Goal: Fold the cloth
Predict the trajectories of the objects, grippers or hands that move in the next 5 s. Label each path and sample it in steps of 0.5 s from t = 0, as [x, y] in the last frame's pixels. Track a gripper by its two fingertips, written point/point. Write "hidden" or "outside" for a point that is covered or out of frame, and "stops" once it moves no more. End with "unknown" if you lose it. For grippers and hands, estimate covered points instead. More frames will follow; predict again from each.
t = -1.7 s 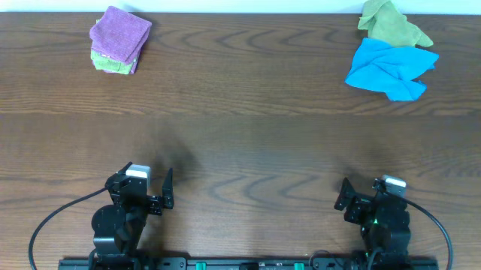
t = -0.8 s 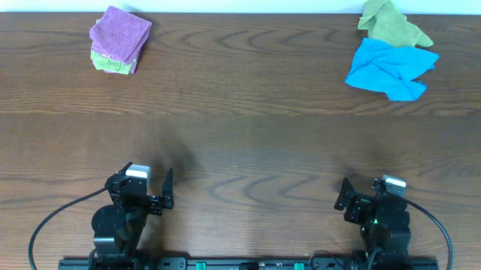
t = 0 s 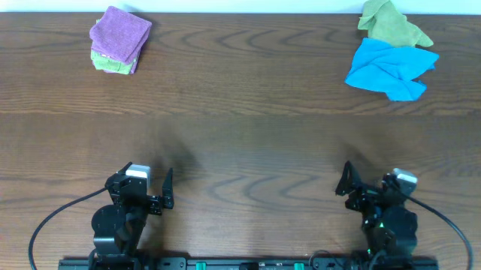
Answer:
blue cloth: [390, 70] [390, 70] [390, 70] [389, 69] [386, 67] [332, 82] [257, 129] [243, 148] [260, 140] stops
robot's right gripper: [349, 162]/[383, 173] [359, 121]/[390, 137] [388, 72]/[418, 92] [386, 82]/[414, 93] [393, 87]/[393, 87] [347, 58]/[347, 58] [242, 94]/[242, 94] [302, 94]/[302, 94] [216, 157]/[238, 136] [287, 128]/[287, 128] [306, 139]/[306, 139]

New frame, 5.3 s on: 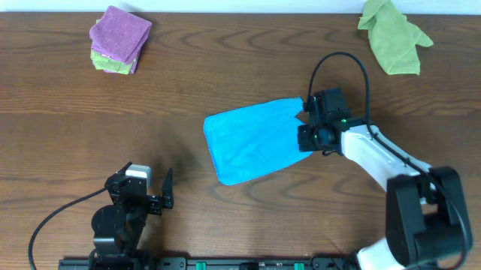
blue cloth: [258, 140] [259, 146] [260, 147] [261, 148] [261, 148] [261, 148] [261, 148] [261, 148] [262, 148] [269, 150] [272, 146]
robot's left gripper: [133, 164]/[170, 170] [133, 164]/[170, 170] [133, 164]/[170, 170] [154, 165]/[186, 174] [183, 179]/[200, 184] [183, 171]/[200, 168] [197, 161]/[220, 157] [206, 162]/[228, 159] [216, 167]/[238, 163] [236, 165]/[253, 158] [239, 147]/[255, 141]
robot's right gripper: [305, 140]/[305, 140] [308, 176]/[308, 176] [303, 139]/[312, 139] [310, 145]/[347, 136] [313, 165]/[350, 152] [309, 151]/[347, 132] [325, 135]/[367, 122] [325, 130]/[367, 118] [325, 131]/[367, 118] [325, 131]/[367, 118] [328, 123]/[337, 120]

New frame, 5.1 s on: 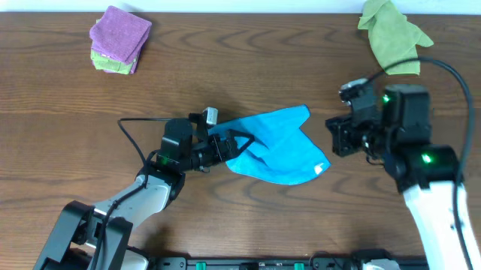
blue cloth: [273, 146] [273, 144] [271, 145] [270, 146] [268, 147] [268, 147] [268, 147] [268, 147] [268, 147] [262, 140] [253, 132]
robot's left gripper: [237, 144]/[253, 137] [227, 134]/[246, 122] [219, 153]/[242, 143] [214, 159]/[238, 149] [199, 141]/[225, 132] [211, 120]/[213, 120] [223, 122]/[224, 122] [213, 119]/[213, 119] [215, 129]/[215, 129] [206, 107]/[206, 107] [197, 89]/[197, 89]
robot's right gripper: [326, 123]/[326, 123] [302, 133]/[302, 133] [303, 133]/[303, 133] [301, 130]/[301, 130] [304, 131]/[304, 131] [304, 133]/[304, 133] [327, 123]/[327, 123] [327, 123]/[327, 123] [326, 123]/[326, 123] [324, 139]/[324, 139] [303, 141]/[303, 141]

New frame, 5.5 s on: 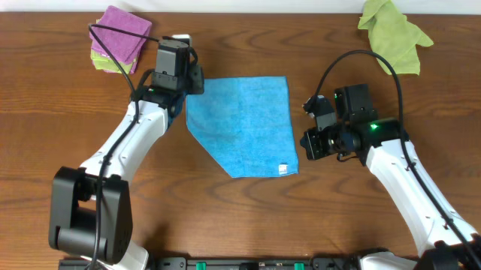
blue cloth: [245, 123] [245, 123] [245, 123] [246, 124] [248, 125] [249, 125] [251, 125] [255, 123] [259, 120] stops
robot's left gripper: [190, 71]/[191, 71] [167, 108]/[172, 107] [174, 127]/[198, 118] [193, 124]/[211, 115] [199, 135]/[215, 124] [202, 138]/[217, 126] [210, 140]/[225, 129] [222, 146]/[230, 132] [223, 109]/[229, 101] [223, 104]/[230, 96] [223, 102]/[231, 94]
robot's right gripper: [301, 142]/[301, 142] [299, 145]/[299, 145] [299, 144]/[299, 144] [295, 145]/[295, 145] [253, 145]/[253, 145] [240, 161]/[240, 161] [241, 158]/[241, 158] [243, 146]/[243, 146] [245, 140]/[245, 140] [257, 134]/[263, 132] [248, 154]/[254, 148]

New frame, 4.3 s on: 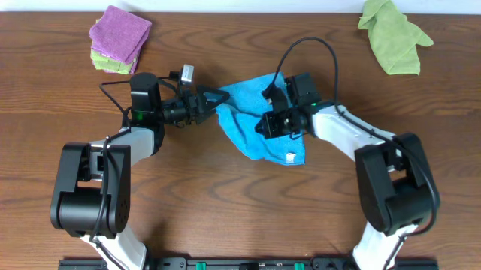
robot's right gripper: [256, 130]/[256, 130] [258, 144]/[263, 140] [241, 150]/[251, 138] [241, 154]/[249, 142] [236, 155]/[244, 144] [238, 153]/[239, 151] [239, 151]/[239, 151] [233, 157]/[241, 147] [230, 157]/[238, 147] [237, 156]/[241, 150] [244, 148]/[244, 148]

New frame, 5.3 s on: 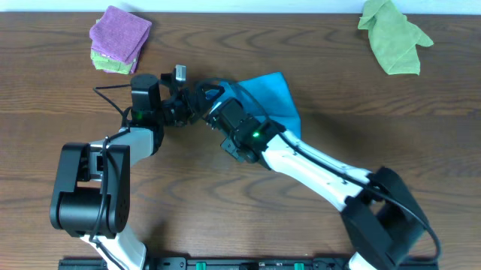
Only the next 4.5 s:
robot's left gripper: [212, 102]/[223, 90] [217, 115]/[230, 102] [222, 112]/[234, 99] [224, 111]/[235, 95] [226, 113]/[237, 96] [231, 114]/[238, 103] [233, 114]/[238, 104] [235, 115]/[239, 106] [237, 111]/[237, 111] [235, 131]/[235, 130]
robot's right gripper: [238, 134]/[238, 134] [257, 118]/[257, 118] [256, 119]/[256, 119] [255, 120]/[255, 120] [255, 120]/[255, 120] [255, 120]/[255, 120] [254, 119]/[254, 119] [255, 116]/[255, 116] [255, 117]/[259, 113] [261, 98]/[272, 93]

